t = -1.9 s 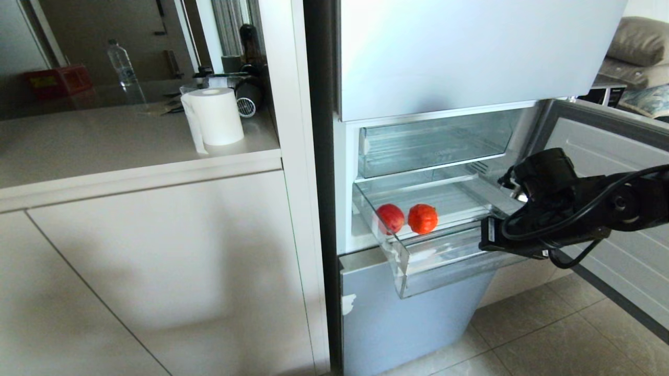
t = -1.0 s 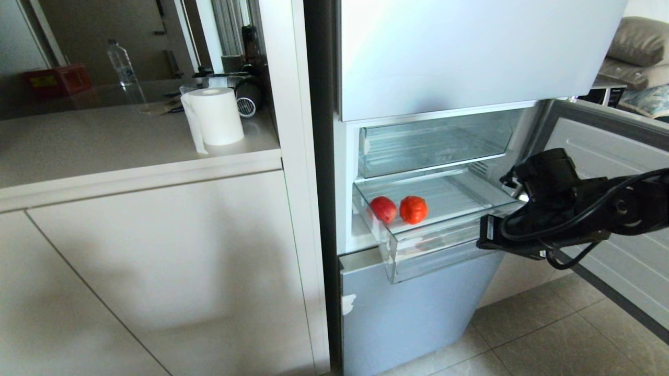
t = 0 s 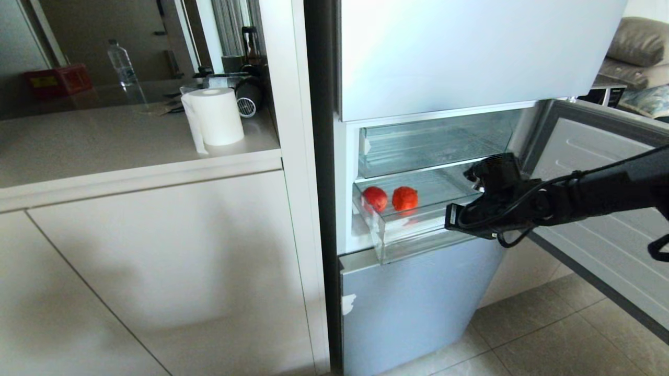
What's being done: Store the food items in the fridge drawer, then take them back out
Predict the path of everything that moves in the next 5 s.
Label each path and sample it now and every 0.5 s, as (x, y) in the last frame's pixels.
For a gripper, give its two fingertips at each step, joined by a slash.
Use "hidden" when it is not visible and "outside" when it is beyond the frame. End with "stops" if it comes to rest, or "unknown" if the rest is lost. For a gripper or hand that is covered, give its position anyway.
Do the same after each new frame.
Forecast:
clear plastic fridge drawer: (432, 211) (428, 199) (426, 195) (426, 195) (426, 195) (426, 195) (426, 195) (426, 195) (401, 194) (374, 192) (314, 193)
smooth red fruit: (374, 200) (365, 188) (363, 184) (363, 184) (363, 184) (363, 184) (363, 184) (363, 184) (341, 184) (317, 185) (258, 192)
bumpy orange fruit: (405, 200) (392, 186) (388, 182) (388, 182) (388, 182) (388, 182) (388, 182) (388, 182) (365, 182) (341, 182) (284, 187)
silver fridge door: (610, 204) (610, 204) (610, 204) (610, 204) (610, 204) (610, 204) (610, 204) (610, 204) (594, 202) (576, 201) (524, 190)
right gripper: (450, 213)/(454, 211) (433, 201)/(437, 199) (436, 205)/(440, 203) (448, 215)/(452, 212) (497, 248)/(499, 243) (606, 310)/(608, 305) outside outside outside outside outside

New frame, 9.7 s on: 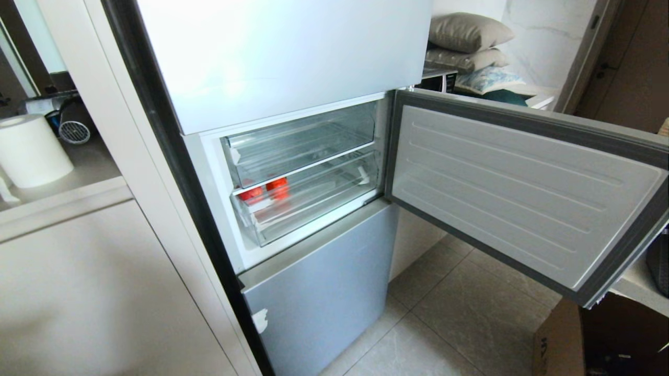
silver fridge door: (517, 188) (517, 190) (513, 197) (506, 205) (495, 211) (481, 216) (409, 217) (340, 205) (311, 188) stops
right gripper: outside outside outside outside outside (554, 201)/(557, 196) (449, 182)/(452, 178) (373, 166)/(376, 162) (351, 182)/(353, 179) (351, 184)/(353, 181) (372, 222)/(373, 218)

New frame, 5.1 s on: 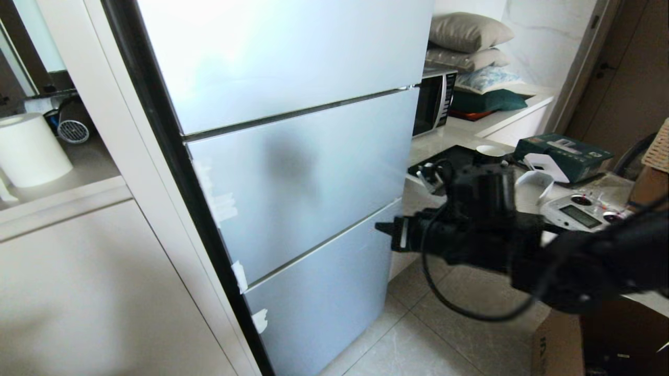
right gripper: (375, 228)/(376, 223) (547, 302)/(549, 296) outside outside outside outside outside outside outside outside outside

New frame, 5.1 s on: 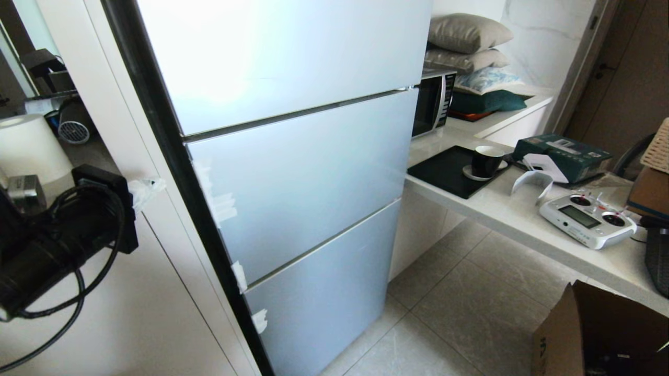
silver fridge door: (308, 184) (308, 184) (308, 184) (308, 184) (308, 184) (313, 189) (317, 192) (365, 200) (419, 209) (472, 216) (509, 199)
left gripper: (162, 181)/(164, 187) (175, 173)/(177, 179) (187, 165)/(190, 170) (193, 166)/(195, 171) (196, 169)/(198, 174) (204, 183)/(206, 189) (212, 188)/(214, 195) (217, 194)/(219, 200) (221, 199)/(224, 206) (213, 202)/(216, 210) (65, 219)/(70, 229)

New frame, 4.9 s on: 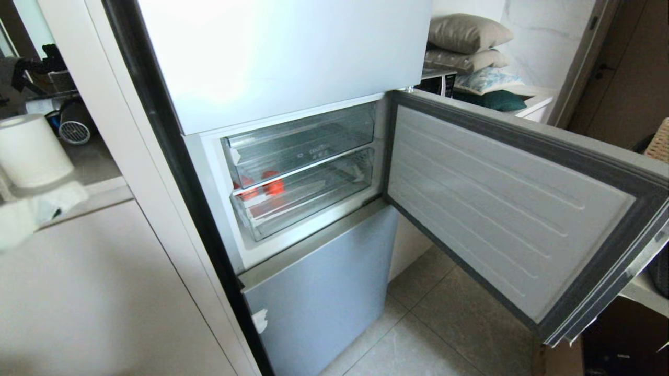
silver fridge door: (507, 203) (515, 191) stops
left gripper: (79, 187)/(84, 197) (27, 308)/(31, 317) outside outside outside outside outside outside outside outside outside
right gripper: outside outside outside outside outside (587, 194)/(589, 189) (565, 212)/(567, 208) outside outside outside outside

